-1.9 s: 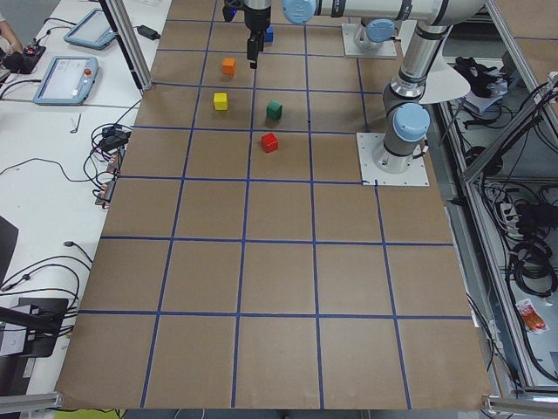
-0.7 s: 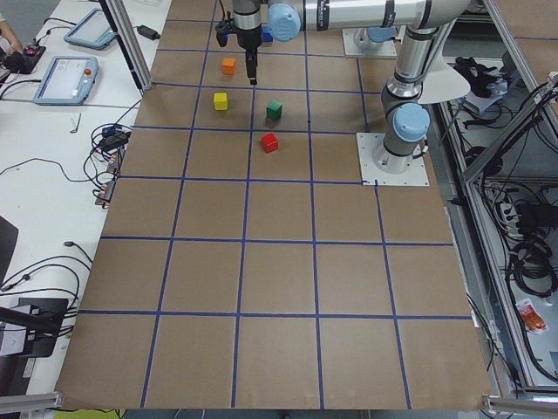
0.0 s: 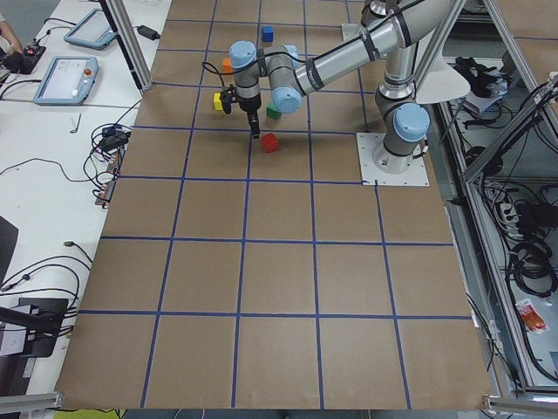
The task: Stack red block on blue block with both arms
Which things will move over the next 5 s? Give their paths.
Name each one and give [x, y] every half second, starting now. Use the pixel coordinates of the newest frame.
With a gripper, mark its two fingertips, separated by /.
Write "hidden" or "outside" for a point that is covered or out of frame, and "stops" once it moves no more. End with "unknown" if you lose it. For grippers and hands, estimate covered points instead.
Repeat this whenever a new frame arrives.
red block: [269, 142] [269, 142] [265, 130] [259, 110] [253, 90] [251, 83] stops
robot's left gripper: [256, 137]/[253, 120] [267, 149]/[263, 132] [270, 150]/[267, 137] [256, 134]/[254, 124] [248, 98]/[249, 88] [252, 84]/[253, 76] [253, 88]/[255, 80] [246, 83]/[248, 68] [237, 69]/[243, 52] [256, 56]/[263, 40] [259, 63]/[265, 46]
robot's right gripper: outside outside outside outside outside outside outside outside outside [253, 14]/[251, 2] [255, 36]/[251, 24]

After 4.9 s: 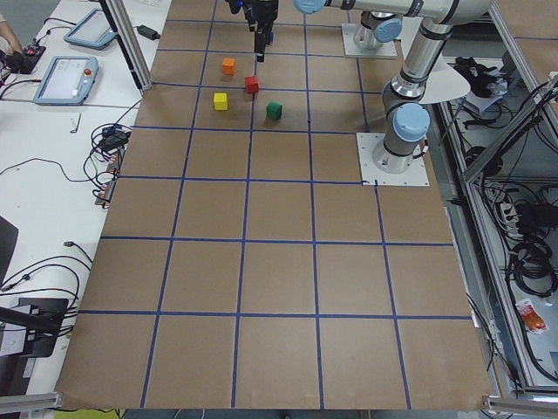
red block: [252, 85] [252, 85] [252, 85] [252, 85] [251, 82] [248, 69] [245, 55] hidden hidden hidden hidden
robot's right gripper: [255, 33]/[251, 21] [255, 55]/[249, 43] [254, 71]/[249, 60] [256, 84]/[251, 73] [255, 90]/[250, 79] [253, 88]/[251, 82] [247, 60]/[245, 53] [249, 21]/[250, 15] [259, 16]/[259, 9] [263, 20]/[263, 15] [267, 25]/[266, 20]

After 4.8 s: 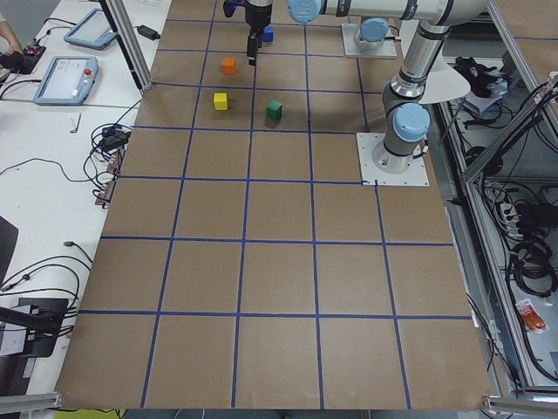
robot's right gripper: [266, 24]/[265, 18] [268, 26]/[267, 20] [270, 27]/[269, 21] [271, 28]/[270, 22] [272, 29]/[270, 22] [271, 27]/[268, 18] [266, 20]/[263, 10] [262, 0]/outside outside outside outside

